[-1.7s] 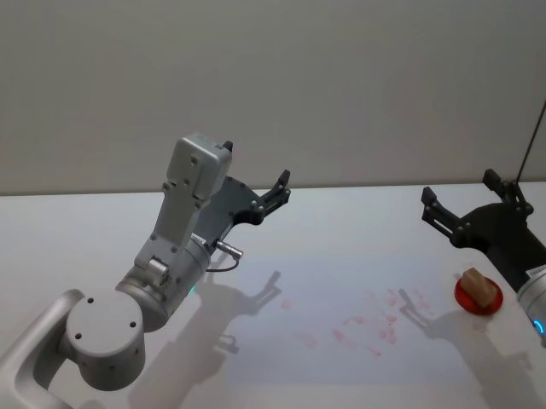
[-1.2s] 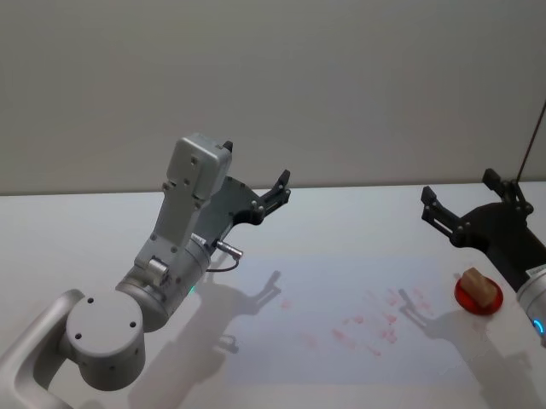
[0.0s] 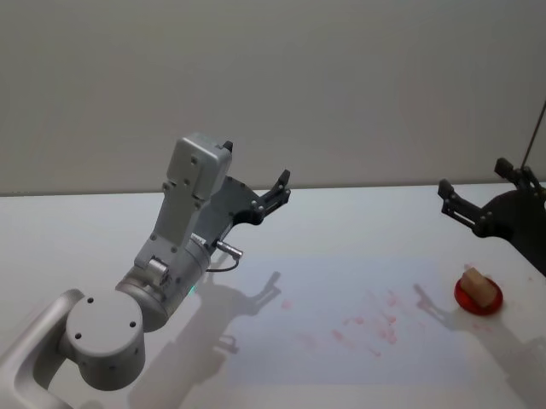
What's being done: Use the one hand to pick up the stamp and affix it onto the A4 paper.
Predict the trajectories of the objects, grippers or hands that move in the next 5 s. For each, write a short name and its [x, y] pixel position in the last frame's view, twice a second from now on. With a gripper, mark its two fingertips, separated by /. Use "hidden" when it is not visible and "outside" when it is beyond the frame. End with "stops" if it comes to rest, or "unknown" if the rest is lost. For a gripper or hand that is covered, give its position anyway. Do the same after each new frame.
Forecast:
robot's right gripper: [444, 188]/[497, 167] [460, 220]/[512, 196] [474, 242]/[526, 219] [471, 256]/[521, 233] [465, 271]/[513, 248] [464, 281]/[511, 259] [465, 288]/[512, 266] [462, 290]/[508, 269] [459, 290]/[505, 269] [466, 286]/[496, 272] [475, 284]/[485, 279]

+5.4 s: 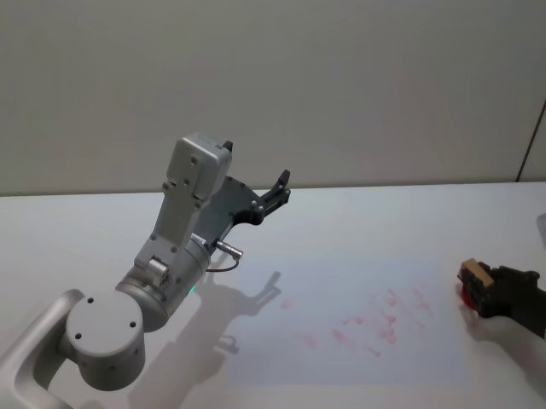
wooden block stamp: [476, 279] [433, 256] [400, 264] [370, 280] [346, 294] [346, 301] [346, 297] [340, 267] [352, 238] [399, 227] [449, 248]
robot's right gripper: [466, 275]/[476, 270] [426, 250]/[436, 245] [366, 256]/[375, 250] [340, 277]/[349, 270] [336, 294]/[344, 286] [336, 302]/[345, 295] [339, 306]/[347, 298] [332, 281]/[341, 273] [335, 226]/[344, 220] [394, 221]/[404, 215] [443, 247]/[453, 241]

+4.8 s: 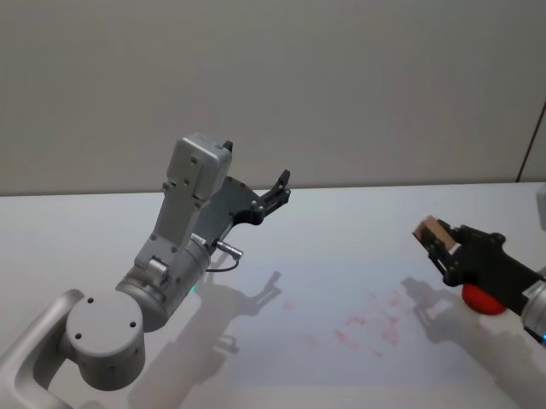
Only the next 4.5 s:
wooden block stamp: [434, 237] [471, 265] [486, 274] [488, 279] [490, 284] stops
robot's right gripper: [427, 235]/[437, 230] [462, 262]/[472, 256] [477, 271]/[487, 266] [482, 278]/[492, 273] [483, 282]/[494, 276] [471, 276]/[502, 260] [458, 248]/[505, 227] [455, 236]/[504, 216] [455, 233]/[504, 212] [454, 231]/[503, 211]

